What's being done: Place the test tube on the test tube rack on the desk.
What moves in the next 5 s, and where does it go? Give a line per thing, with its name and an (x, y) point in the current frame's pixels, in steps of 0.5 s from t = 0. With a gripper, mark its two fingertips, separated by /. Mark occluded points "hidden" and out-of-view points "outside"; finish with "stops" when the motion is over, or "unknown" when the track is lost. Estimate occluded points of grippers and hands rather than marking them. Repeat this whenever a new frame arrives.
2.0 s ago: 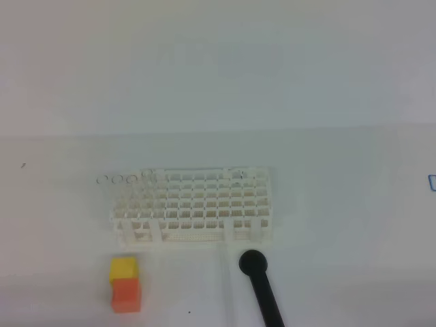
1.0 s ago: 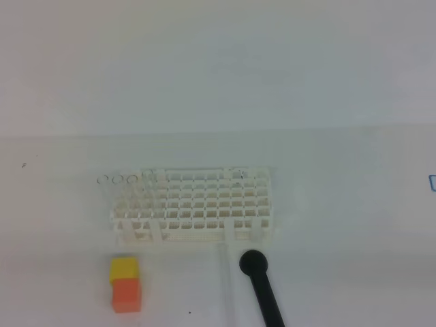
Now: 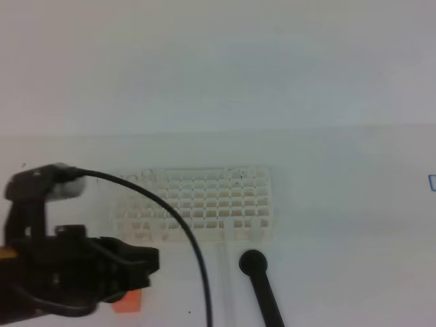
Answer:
clear glass test tube: (227, 287) (227, 287) (227, 287) (227, 287) (227, 287) (222, 271) (202, 201) (182, 130) (205, 157) (225, 173) (229, 162)
left gripper: (158, 258)/(149, 279) (201, 272)/(209, 284) (232, 286)/(256, 291) (219, 303)/(247, 308) (220, 307)/(235, 310) (217, 297)/(230, 300) (198, 248)/(214, 253) (178, 199)/(197, 207) (202, 225)/(220, 240) (211, 232)/(229, 250) (219, 220)/(237, 238)
right gripper: outside outside outside outside outside outside outside outside (405, 238)/(411, 213) (323, 158)/(331, 109) (211, 140)/(228, 98)

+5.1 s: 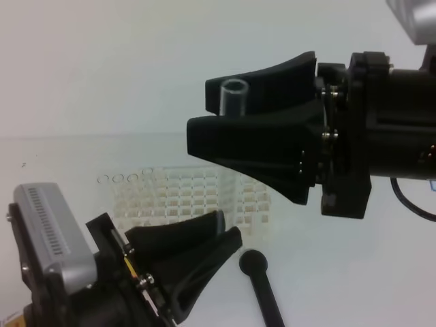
clear glass test tube: (230, 159) (217, 146) (207, 136) (207, 138) (207, 140) (209, 137) (224, 107) (231, 99) (242, 88) (259, 124) (198, 142)
left gripper: (221, 218)/(238, 236) (215, 209)/(234, 226) (210, 202)/(230, 218) (210, 203)/(230, 219) (210, 205)/(230, 220) (199, 211)/(219, 227) (145, 236)/(163, 249) (26, 290)/(46, 294) outside outside outside
right gripper: (189, 136)/(207, 95) (188, 118)/(203, 84) (187, 104)/(198, 75) (179, 102)/(193, 76) (175, 99)/(184, 79) (178, 95)/(187, 76) (194, 60)/(207, 45) (202, 52)/(215, 37) (213, 42)/(228, 29) (229, 79)/(246, 67) (171, 99)/(188, 88)

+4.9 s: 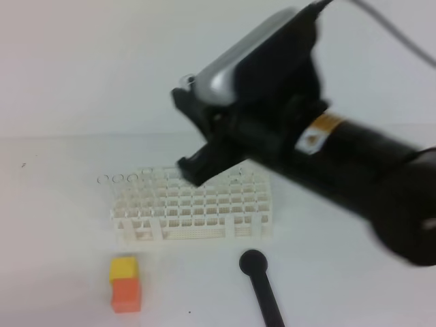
clear glass test tube: (204, 138) (173, 155) (168, 167) (168, 170) (166, 174) (166, 183) (166, 190) stops
right gripper: (176, 95)/(193, 83) (151, 114)/(167, 106) (148, 133)/(163, 126) (150, 138)/(164, 131) (149, 144)/(163, 138) (151, 157)/(164, 151) (152, 169)/(166, 162) (153, 172)/(167, 166) (152, 153)/(167, 145) (151, 57)/(166, 48) outside

